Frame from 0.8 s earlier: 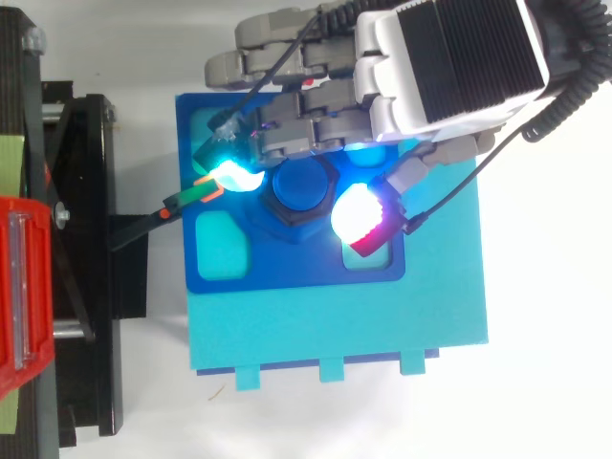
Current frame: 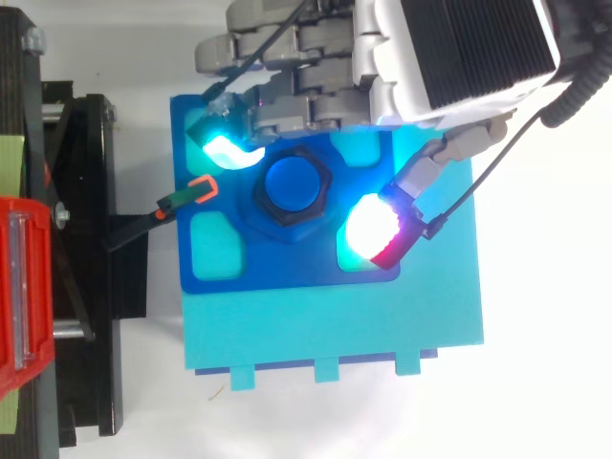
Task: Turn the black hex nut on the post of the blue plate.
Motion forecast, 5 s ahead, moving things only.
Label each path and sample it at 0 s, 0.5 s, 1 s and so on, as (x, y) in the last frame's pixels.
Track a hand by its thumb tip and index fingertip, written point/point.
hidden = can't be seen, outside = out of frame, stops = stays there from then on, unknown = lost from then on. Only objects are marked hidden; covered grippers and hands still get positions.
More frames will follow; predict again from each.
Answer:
five-fingered robot hand: (363, 243)/(230, 159) (373, 234)/(236, 143) (392, 226)/(251, 126) (411, 187)/(279, 66) (474, 195)/(341, 36) (531, 228)/(406, 71) (567, 247)/(449, 103) (601, 266)/(459, 156) (607, 259)/(452, 191) (607, 257)/(448, 199) (605, 260)/(447, 197)

